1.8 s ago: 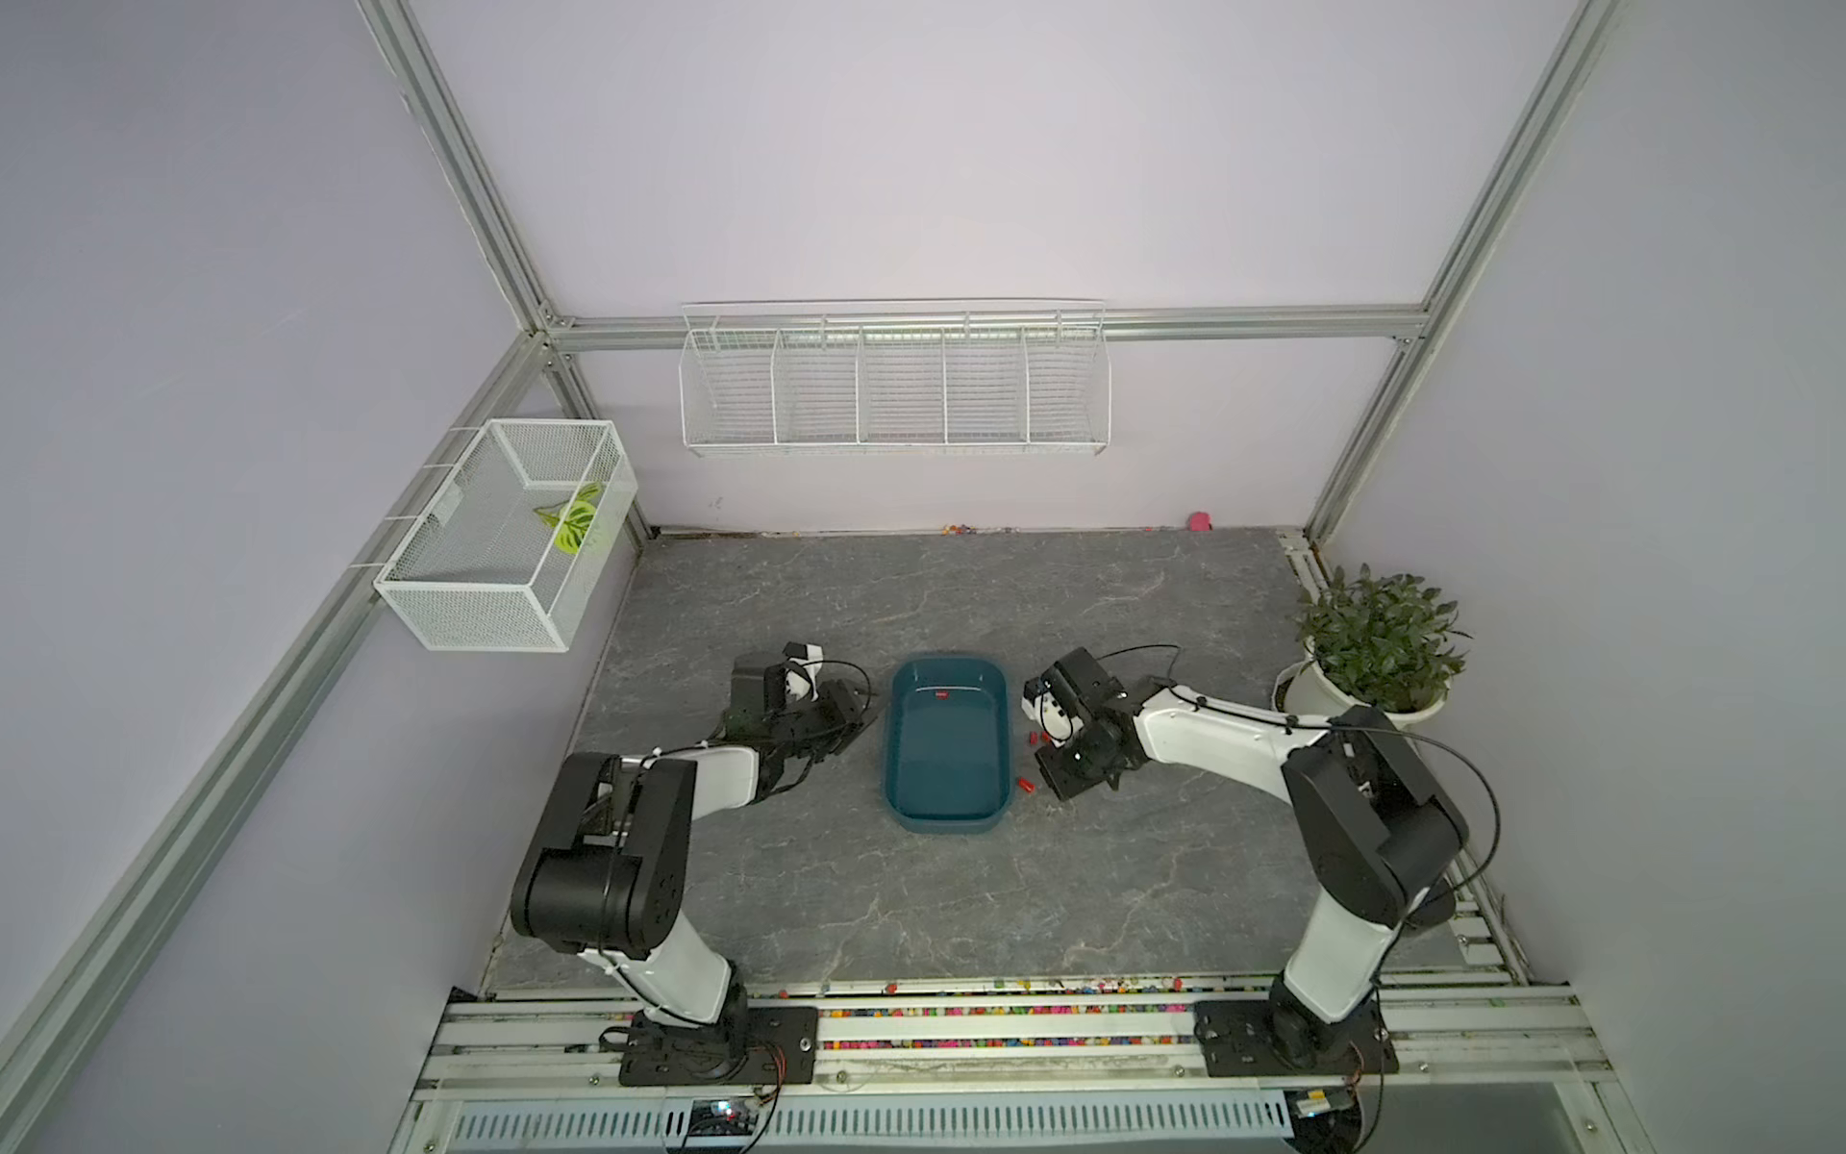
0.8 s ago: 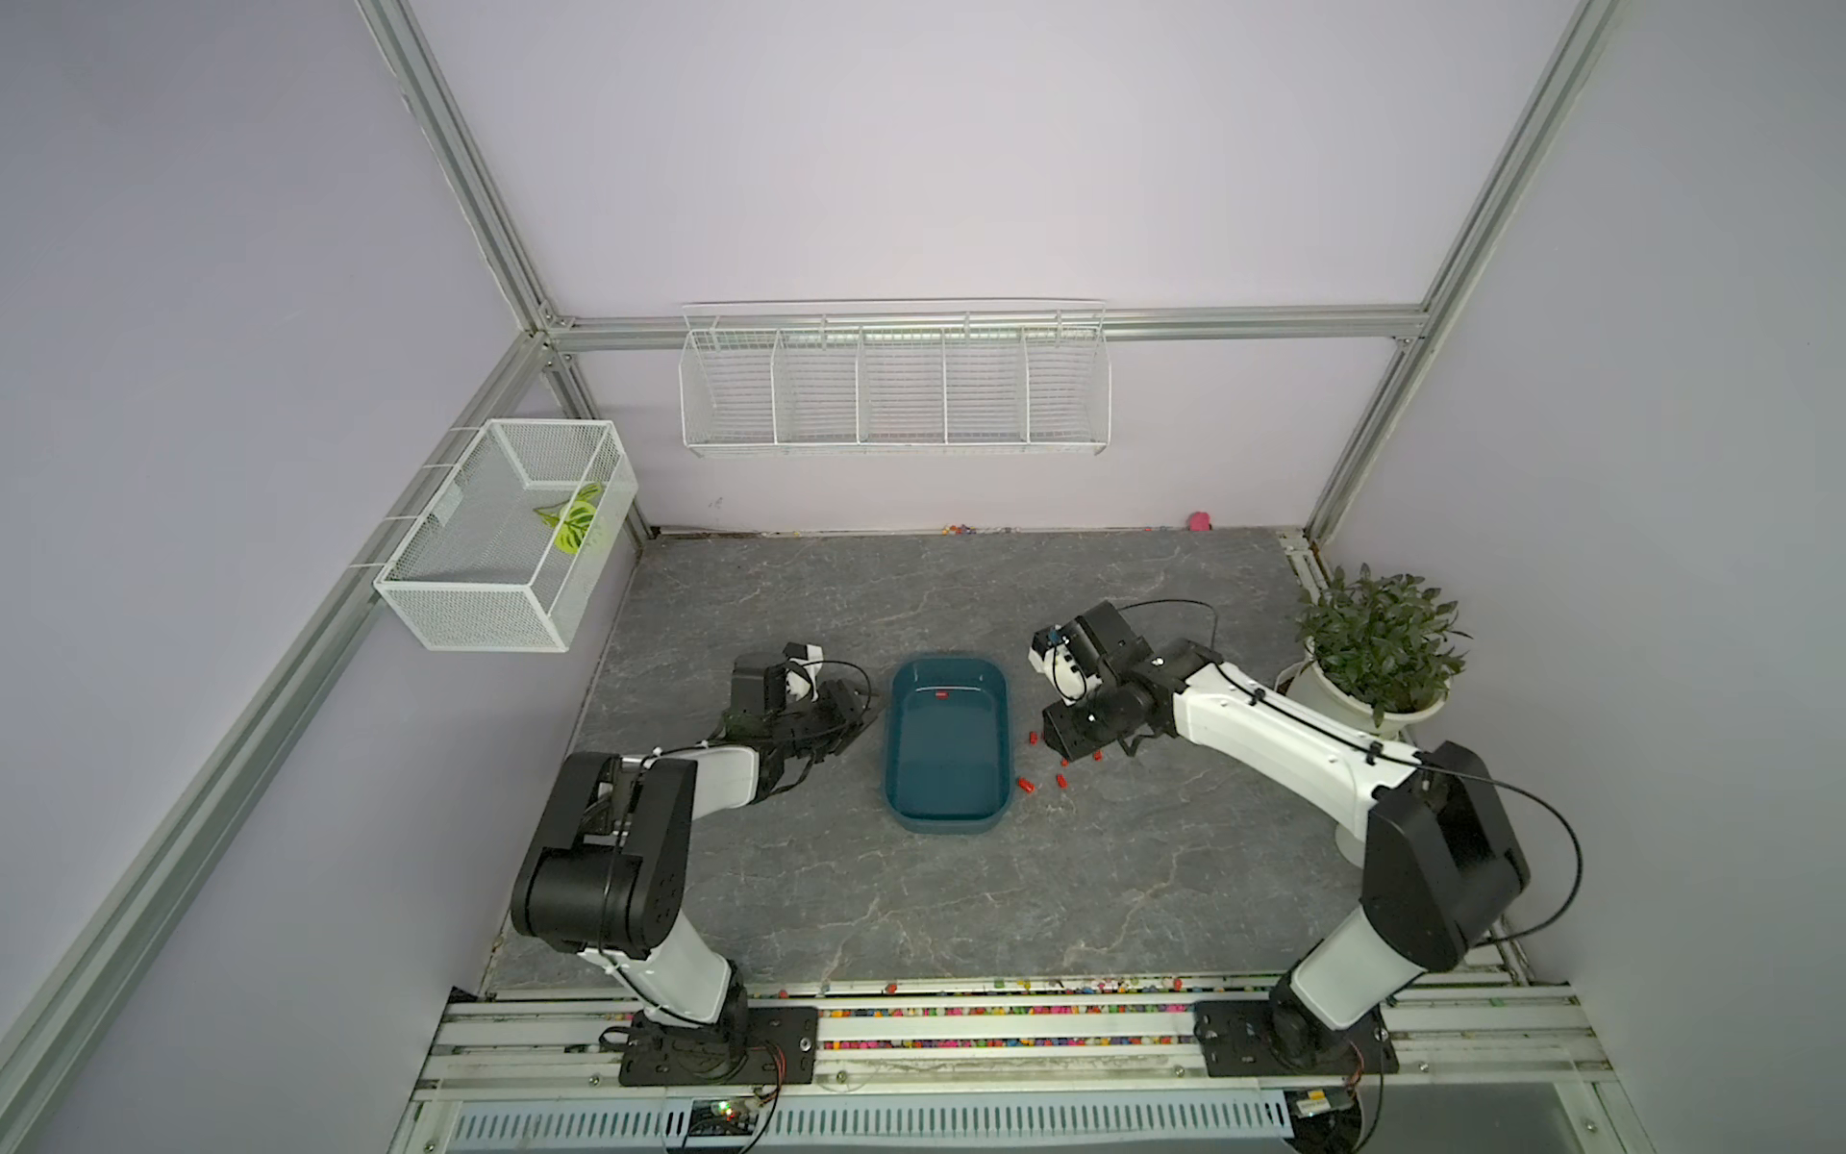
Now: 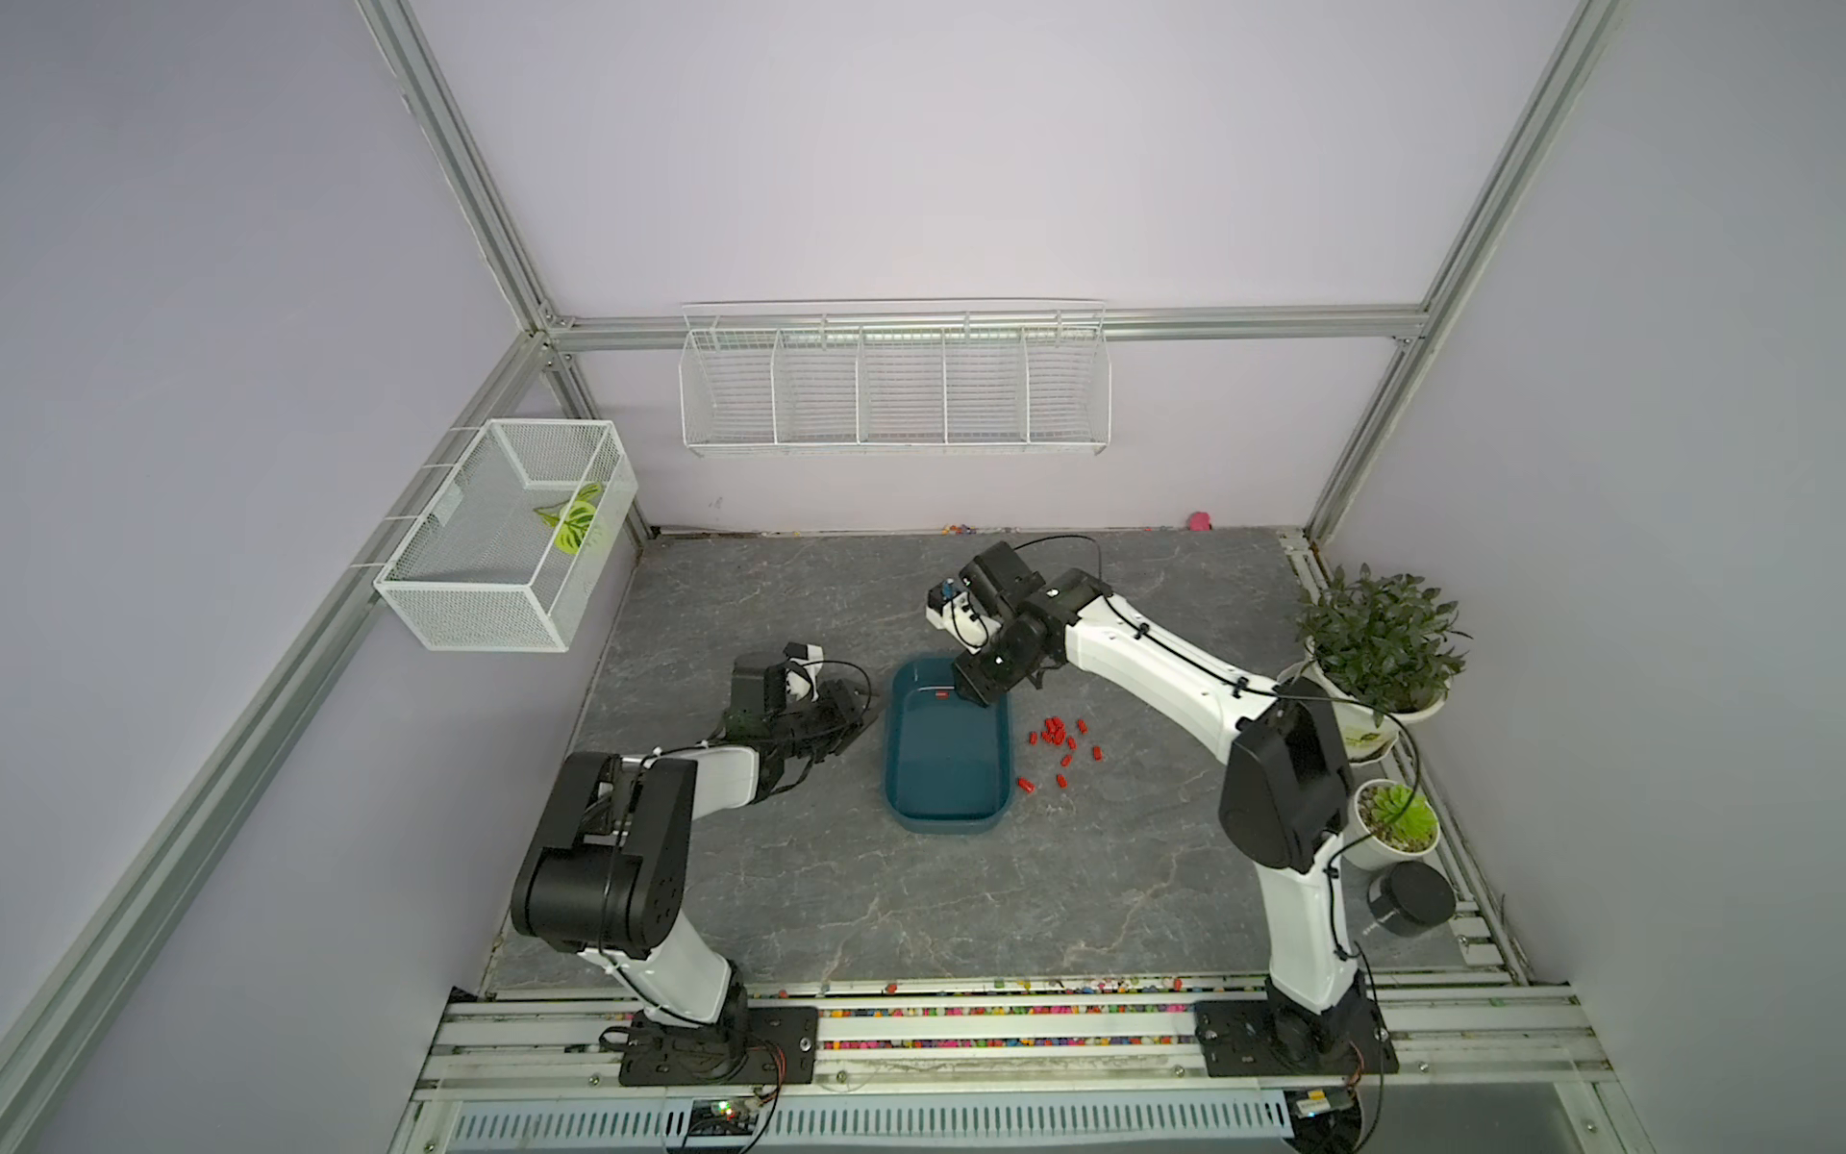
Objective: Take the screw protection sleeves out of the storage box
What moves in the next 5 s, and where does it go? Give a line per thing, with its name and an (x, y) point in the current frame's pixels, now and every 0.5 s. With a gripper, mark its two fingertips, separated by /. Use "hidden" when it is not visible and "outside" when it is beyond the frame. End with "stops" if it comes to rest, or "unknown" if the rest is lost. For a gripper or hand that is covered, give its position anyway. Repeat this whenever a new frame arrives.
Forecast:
right gripper: (960, 695)/(972, 687) (934, 704)/(949, 698) (934, 704)/(949, 698) (934, 701)/(949, 695) (935, 701)/(949, 695) (937, 701)/(946, 695) (939, 703)/(948, 697) (943, 705)/(952, 699) (985, 719)/(993, 713) (1027, 747)/(1036, 741) (1036, 763)/(1045, 757)

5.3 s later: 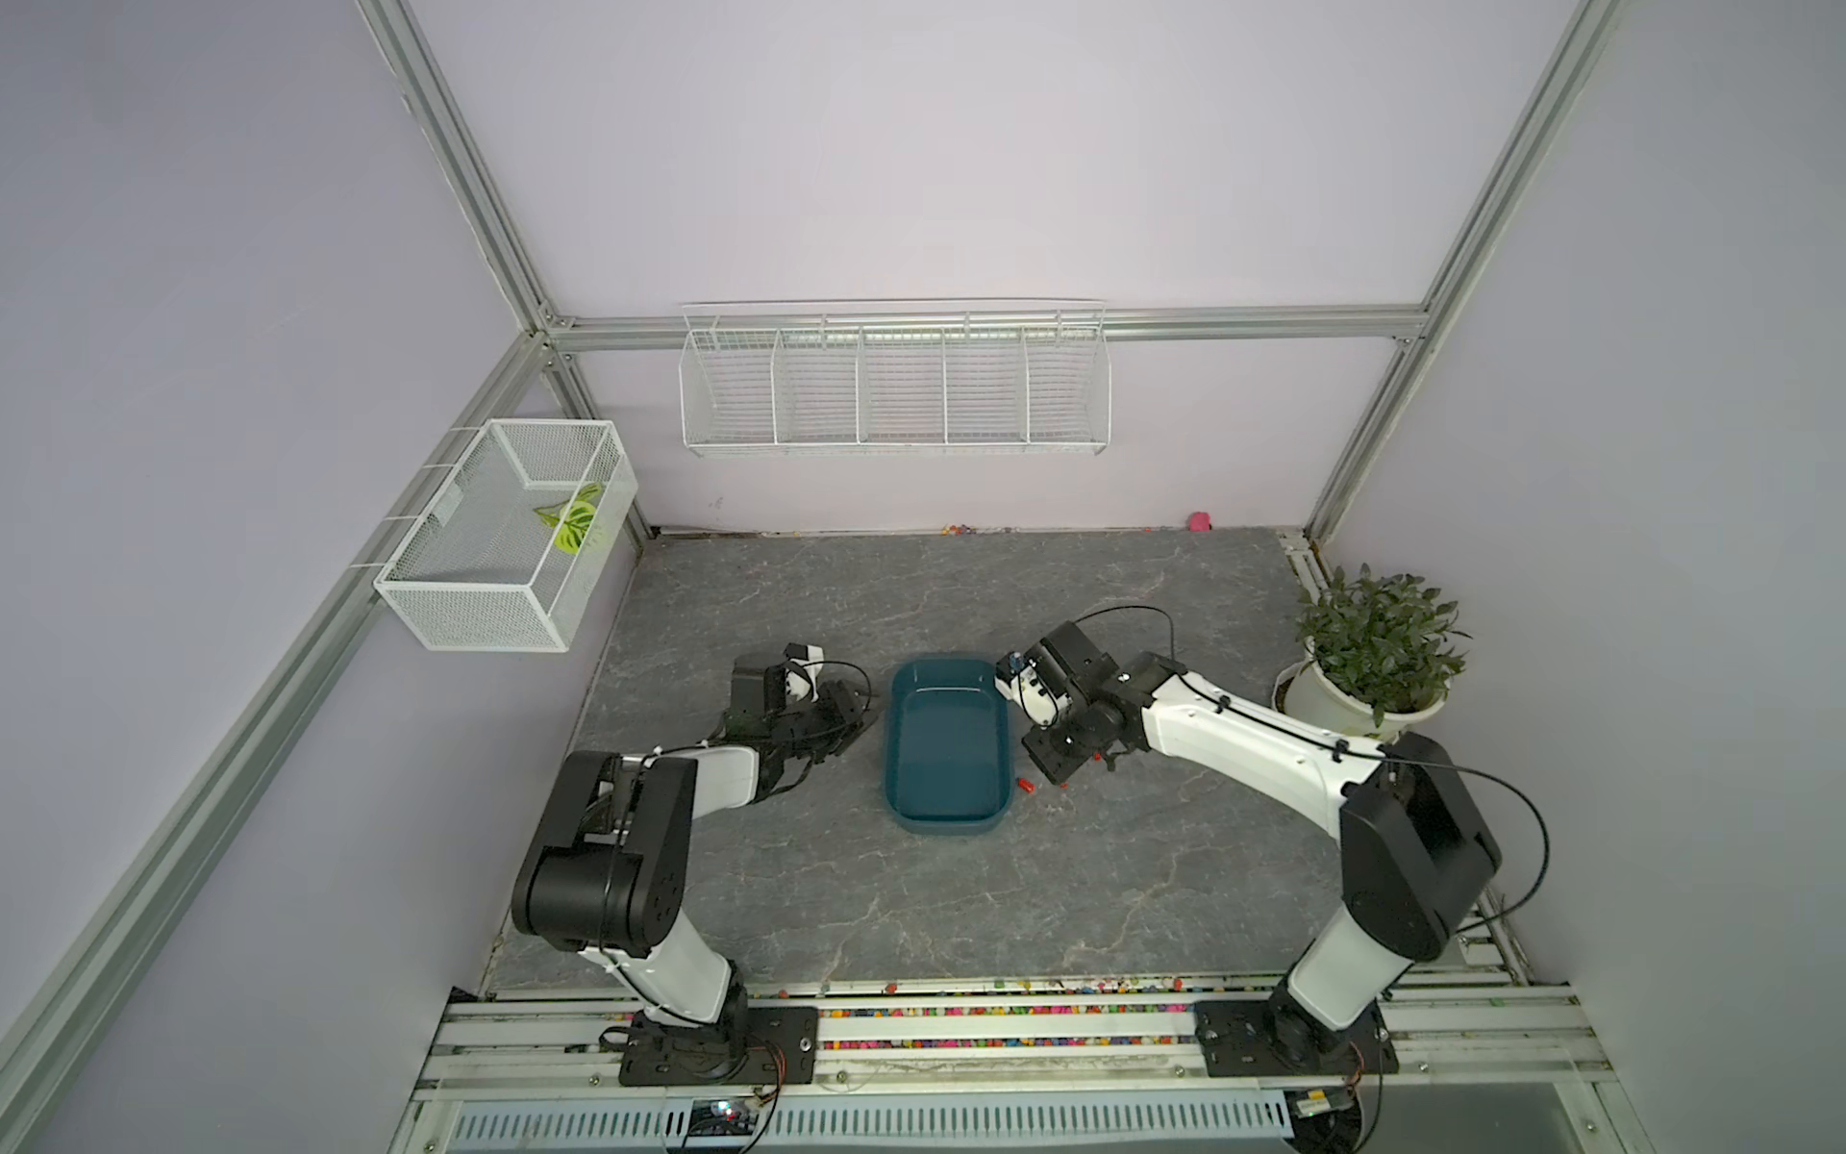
left gripper: (862, 724)/(857, 707) (862, 724)/(857, 707) (862, 724)/(857, 707) (862, 724)/(857, 706) (861, 715)/(854, 694) (834, 697)/(821, 670) (785, 707)/(764, 672) (779, 727)/(756, 690) (773, 721)/(761, 684) (777, 713)/(765, 672) (781, 712)/(771, 671)
right gripper: (1038, 770)/(1047, 765) (1035, 773)/(1044, 767) (1035, 774)/(1045, 767) (1034, 775)/(1048, 766) (1040, 766)/(1054, 758) (1082, 741)/(1091, 720) (1162, 710)/(1159, 661) (1197, 739)/(1197, 690) stops

